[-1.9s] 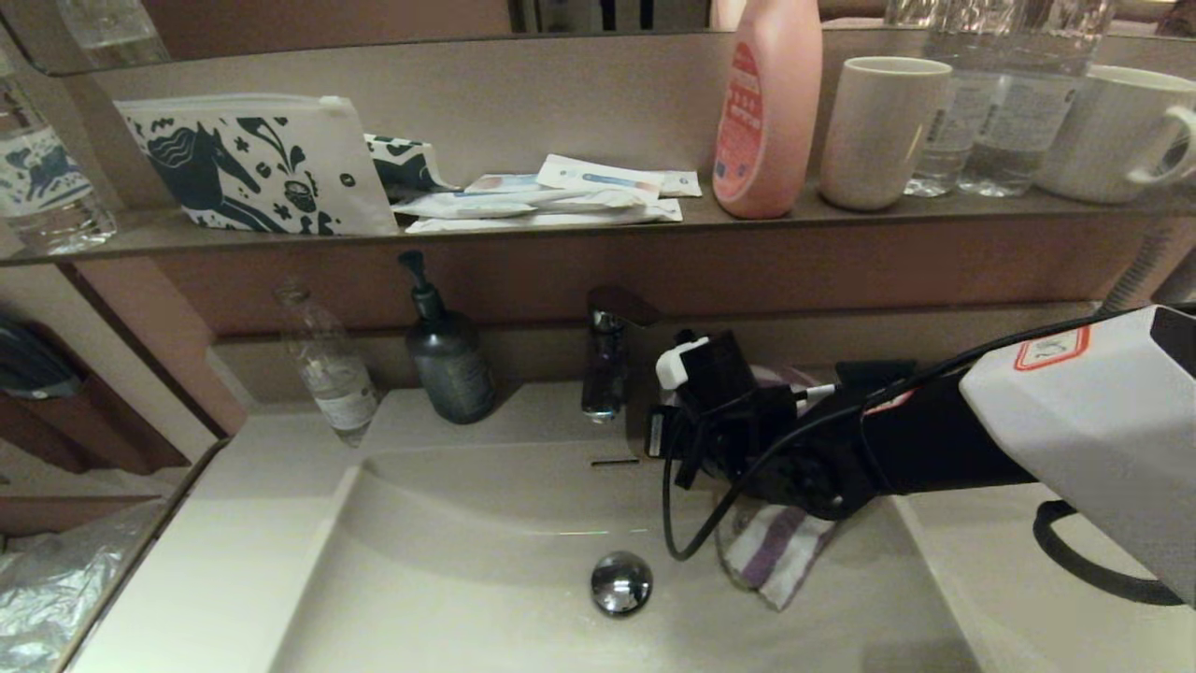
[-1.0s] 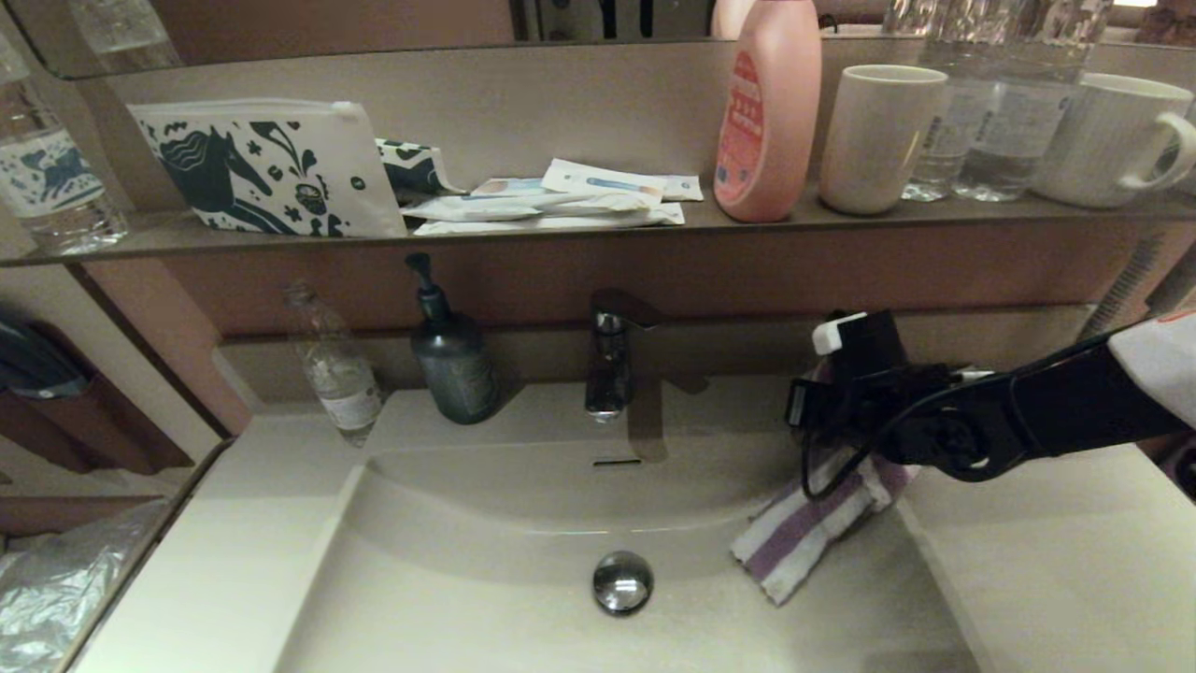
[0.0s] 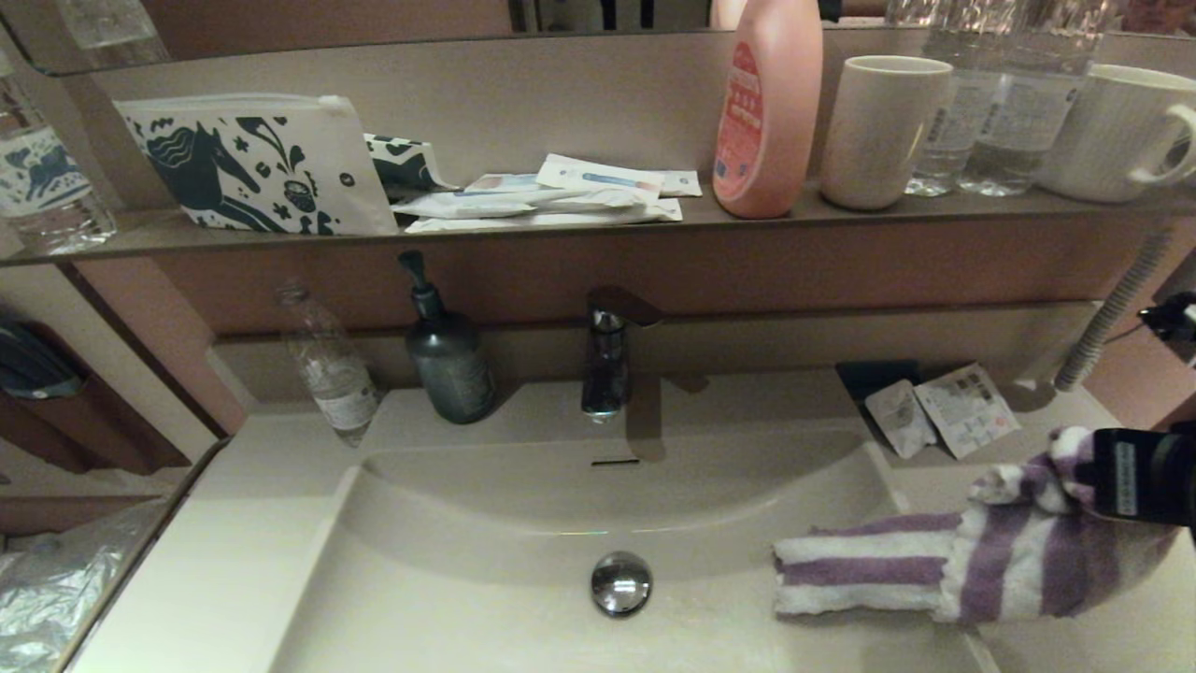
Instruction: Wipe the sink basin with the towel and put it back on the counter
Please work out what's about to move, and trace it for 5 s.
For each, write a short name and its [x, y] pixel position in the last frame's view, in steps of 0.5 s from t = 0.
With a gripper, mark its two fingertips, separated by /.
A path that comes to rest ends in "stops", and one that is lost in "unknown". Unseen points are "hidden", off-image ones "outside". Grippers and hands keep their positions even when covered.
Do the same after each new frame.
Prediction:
purple and white striped towel: [1000, 548] [1060, 566] [1055, 600] [1025, 601] [1006, 581] [1027, 545] [1049, 510] [1048, 535] [1043, 571] [1040, 602] [1054, 577]
robot's right gripper: [1068, 464]/[1075, 465] outside [1178, 570]/[1186, 570] [1061, 607]/[1067, 607] [957, 575]/[961, 575] [935, 512]/[939, 513] [1028, 507]/[1033, 508] [1148, 550]/[1154, 551] [1130, 653]/[1136, 653] outside [1098, 667]/[1103, 666]

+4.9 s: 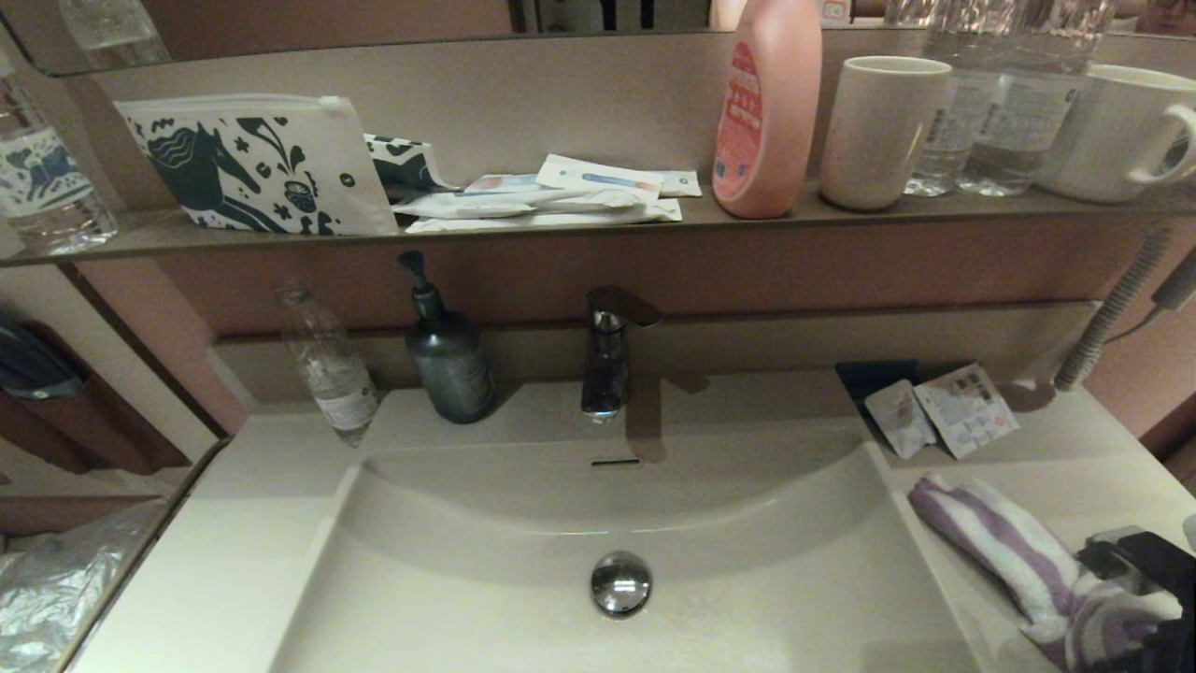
purple and white striped towel: [1050, 583] [1078, 539] [1077, 539] [1032, 567] [1020, 576] [1032, 553] [1043, 530] [1054, 522] [1064, 520] [1054, 537] [1054, 537]
robot's right gripper: outside/[1099, 671] [1156, 612]/[1162, 612] [1114, 623]/[1119, 623] outside [1005, 663]/[1009, 663] [1087, 540]/[1092, 541] [1043, 519]/[1064, 524] [1047, 471]/[1127, 499] [1065, 434]/[1179, 485] [1077, 412]/outside [1157, 500]/[1181, 507]

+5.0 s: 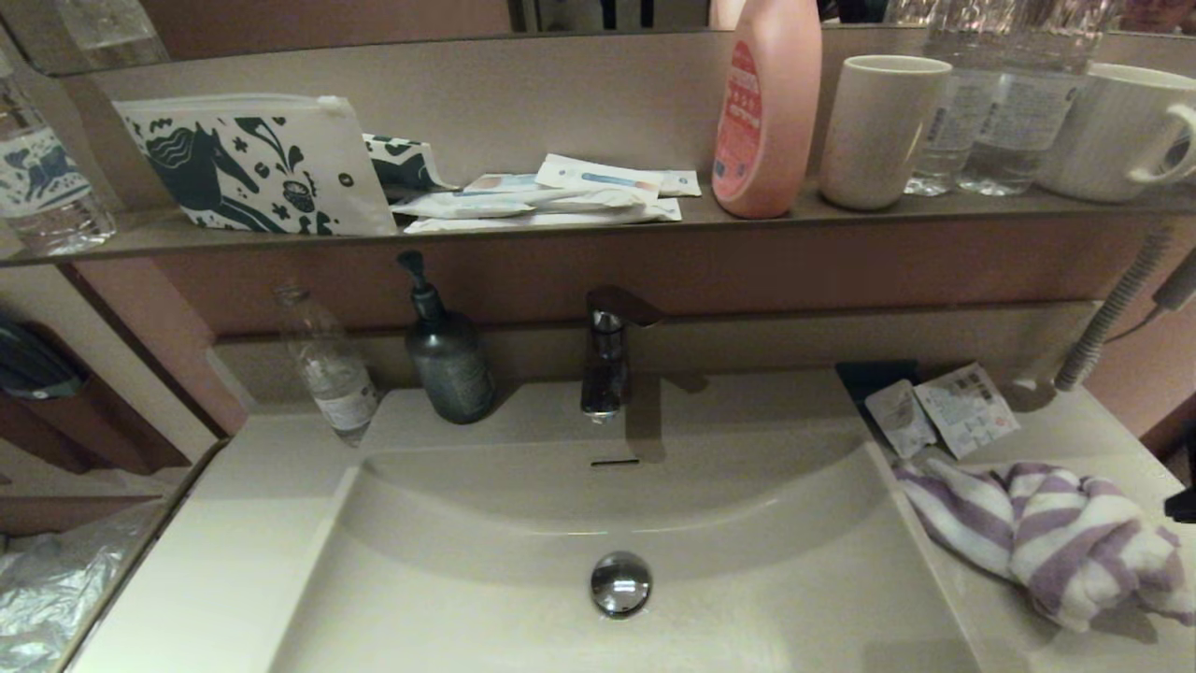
robot's right gripper: [1157, 500]/[1181, 507] [1115, 551]/[1117, 552] [1059, 529]/[1061, 529] [1073, 462]/[1075, 463] [1186, 504]/[1188, 505] outside outside outside outside outside outside

